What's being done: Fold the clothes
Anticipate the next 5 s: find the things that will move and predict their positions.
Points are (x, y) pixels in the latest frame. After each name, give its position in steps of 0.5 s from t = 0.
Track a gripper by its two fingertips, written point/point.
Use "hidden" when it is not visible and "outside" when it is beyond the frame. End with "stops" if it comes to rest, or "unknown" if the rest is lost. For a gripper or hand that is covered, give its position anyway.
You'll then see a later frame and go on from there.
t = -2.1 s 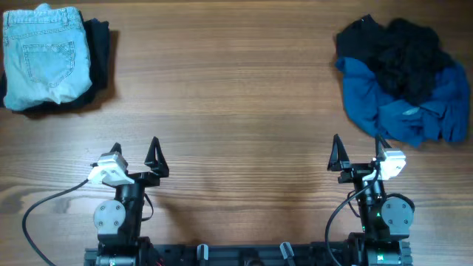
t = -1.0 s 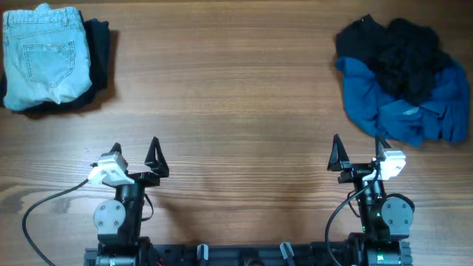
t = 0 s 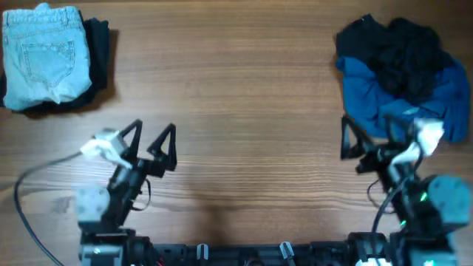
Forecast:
blue polo shirt: (403, 101) (403, 101) (403, 101) (403, 102) (402, 102) (400, 97) (412, 74) (404, 63) (354, 76) (292, 96) (251, 109)
robot's left gripper: (140, 120)/(172, 124) (153, 94)/(182, 81) (160, 106)/(188, 92) (160, 105)/(188, 91) (160, 104)/(188, 90) (160, 104)/(188, 90) (160, 100)/(188, 87) (160, 93)/(188, 80) (140, 72)/(174, 62) (124, 75)/(161, 63) (122, 76)/(159, 63)
robot's right gripper: (346, 114)/(384, 111) (335, 44)/(373, 47) (394, 72)/(417, 102) (399, 106)/(419, 133) (398, 123)/(411, 138) (402, 124)/(402, 124) outside outside outside (180, 21)/(180, 21) (154, 43)/(185, 32)

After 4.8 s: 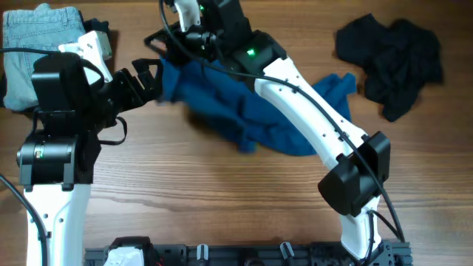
blue polo shirt: (255, 107) (246, 111) (246, 111) (246, 111) (246, 111) (245, 103) (244, 102) (244, 105) (243, 104) (239, 79) (245, 68)
robot's left gripper: (123, 75)/(160, 63) (128, 67)/(163, 54) (206, 48)/(237, 49) (222, 45)/(251, 54) (226, 56)/(240, 62) (222, 32)/(222, 32) (183, 19)/(183, 19) (177, 22)/(177, 22) (177, 24)/(177, 24) outside outside
robot's right gripper: (142, 45)/(157, 37) (256, 19)/(291, 23) (308, 42)/(344, 50) (309, 45)/(344, 53) (311, 45)/(344, 52) (315, 41)/(345, 48) (316, 59)/(342, 68) (342, 71)/(363, 82) (344, 83)/(344, 83) (377, 20)/(377, 20) (399, 7)/(399, 8)

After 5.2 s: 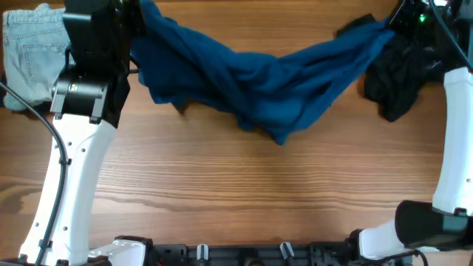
blue polo shirt: (251, 76) (248, 80) (253, 87) (218, 83) (216, 84) (218, 84) (214, 84) (205, 82) (207, 98) (229, 124) (240, 41)
robot's left gripper: outside outside outside outside outside outside outside (122, 4)/(122, 4) (30, 40)/(30, 40) (5, 15)/(5, 15) outside
robot's right gripper: (396, 12)/(396, 12) (385, 32)/(385, 32) (409, 29)/(409, 29) (335, 39)/(365, 52) (282, 93)/(309, 86) (246, 148)/(267, 133) (265, 136)/(269, 134) (294, 69)/(295, 69) (403, 45)/(404, 45) (430, 52)/(430, 52) outside

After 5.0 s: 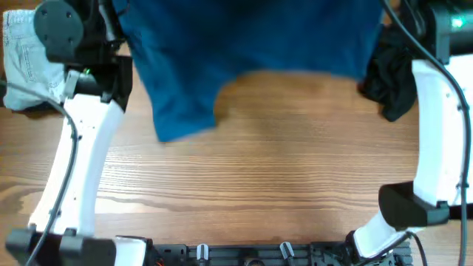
blue polo shirt: (240, 41) (222, 30) (233, 62) (230, 77) (232, 93) (248, 51) (283, 73) (283, 76) stops
robot's left gripper: outside outside (133, 64)/(133, 64) (130, 112)/(130, 112) (119, 67)/(119, 67) outside outside outside (260, 17)/(288, 30) (268, 29)/(293, 44) (287, 45)/(309, 62)
robot's right gripper: outside outside (337, 51)/(337, 51) (352, 58)/(353, 58) (337, 56)/(337, 56) outside outside (357, 0)/outside (353, 12)/(354, 12) (347, 17)/(347, 17) (346, 21)/(347, 21)

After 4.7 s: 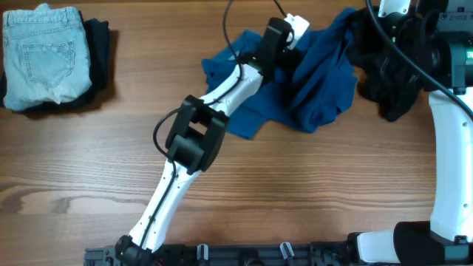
blue polo shirt: (283, 77) (282, 77) (276, 77) (254, 79) (220, 75) (220, 75) (220, 75) (220, 75) (210, 72) (211, 72) (201, 81)
robot's left gripper: (285, 35)/(310, 53) (284, 45)/(290, 49) (261, 37)/(263, 37) (236, 54)/(238, 54) (180, 47)/(188, 45) (184, 11)/(208, 10) (193, 23)/(218, 23) (206, 28)/(206, 28) outside outside outside
robot's right gripper: (347, 19)/(347, 19) (346, 21)/(347, 21) (346, 21)/(347, 21) (335, 22)/(357, 19) (333, 20)/(358, 18) (330, 30)/(354, 28) (330, 31)/(354, 29) (330, 30)/(354, 28) (307, 15)/(327, 13) (290, 17)/(307, 16) (289, 21)/(307, 20)

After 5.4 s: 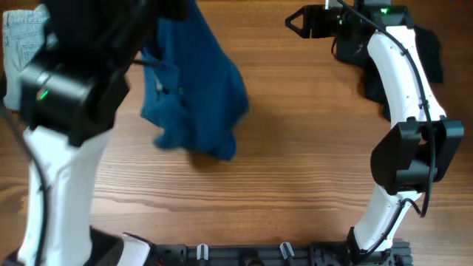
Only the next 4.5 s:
blue polo shirt: (194, 87) (224, 86) (272, 73) (320, 97) (260, 48) (279, 86) (297, 124) (267, 121) (253, 120) (251, 120)
robot's left gripper: outside outside outside (382, 7)/(382, 7) outside outside outside (161, 11)/(161, 11) (159, 20)/(159, 20) (157, 16)/(157, 16)
robot's right gripper: (287, 22)/(303, 21) (325, 9)/(340, 12) (376, 2)/(389, 9) (403, 6)/(415, 14) (400, 7)/(411, 15) (399, 9)/(410, 17) (397, 13)/(408, 21) (392, 38)/(410, 52) (356, 99)/(375, 117) (335, 143)/(348, 156)

